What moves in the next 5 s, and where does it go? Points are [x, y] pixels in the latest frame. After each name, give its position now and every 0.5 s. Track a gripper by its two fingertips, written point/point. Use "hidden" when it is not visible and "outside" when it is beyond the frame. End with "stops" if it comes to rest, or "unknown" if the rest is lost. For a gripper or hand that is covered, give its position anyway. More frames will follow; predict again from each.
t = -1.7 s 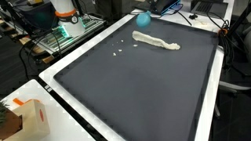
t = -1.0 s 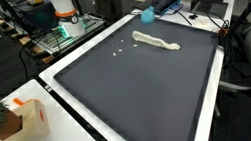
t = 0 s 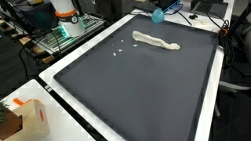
blue plastic scoop: [158, 15] [160, 17] [162, 18] [164, 18] [166, 20] [169, 22] [173, 22] [176, 22] [178, 22] [178, 21] [175, 14]
gripper: [158, 7]/[163, 3] [157, 12]/[164, 6] [158, 13]/[165, 6] [159, 15]/[166, 7] [161, 18]/[168, 10] [164, 20]/[171, 11] [168, 21]/[175, 12] [171, 20]/[179, 11] [173, 18]/[181, 9] [173, 17]/[182, 8] [171, 8]/outside

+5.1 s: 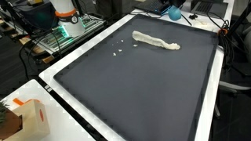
blue plastic scoop: [175, 13] [167, 6] [162, 2] hidden hidden hidden hidden hidden hidden [167, 31] hidden
gripper: [170, 6]/outside outside outside outside outside outside outside [160, 4]/outside [162, 25]/[168, 16] [164, 34]/[168, 25] [161, 38]/[165, 29]

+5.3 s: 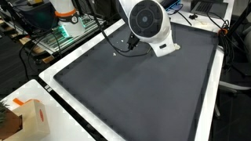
gripper: [160, 41]/[164, 32] [159, 45]/[163, 37] [158, 47]/[162, 39] [158, 48]/[163, 40] [158, 48]/[163, 40] [159, 48]/[163, 40] [159, 46]/[164, 39] [160, 44]/[165, 36] [163, 35]/[169, 27] [163, 24]/[170, 16] [161, 18]/[169, 11]

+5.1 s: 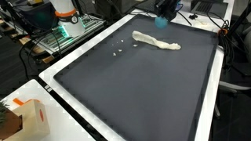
blue plastic scoop: [162, 21] [160, 20] [156, 25] [151, 31] [144, 35] [137, 39] [139, 44] [142, 47] [146, 46] [152, 45] [162, 44]
gripper: [161, 18]/[169, 11] [161, 14]/[169, 10] [161, 13]/[169, 9] [154, 22]/[162, 21] [146, 27]/[152, 30] [143, 31]/[148, 35] [146, 36]/[150, 41] [150, 38]/[153, 43] [154, 38]/[156, 42] [158, 35]/[160, 39] [170, 34]/[171, 37]

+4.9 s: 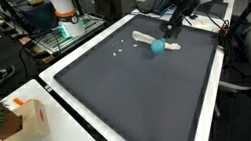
blue plastic scoop: [159, 45] [171, 43] [175, 40] [178, 36] [179, 31] [177, 26] [172, 25] [169, 27] hidden hidden hidden
gripper: [167, 35]/[168, 37] [178, 32]/[179, 34] [183, 29]/[184, 29] [182, 27]/[183, 24] [181, 24]/[182, 19] [178, 22]/[180, 15] [173, 23]/[176, 15] [168, 26]/[172, 18] [166, 28]/[170, 20] [165, 31]/[169, 23] [166, 32]/[171, 24]

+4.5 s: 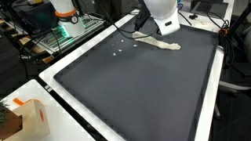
blue plastic scoop: hidden hidden hidden hidden [175, 28] [175, 23] [171, 17] [162, 14] [152, 10] [151, 13] [152, 17]
gripper: [165, 31]/[169, 22] [166, 32]/[171, 24] [168, 32]/[173, 24] [168, 31]/[174, 23] [171, 28]/[178, 21] [174, 20]/[183, 13] [171, 11]/[180, 6] [162, 5]/[171, 2] outside outside outside

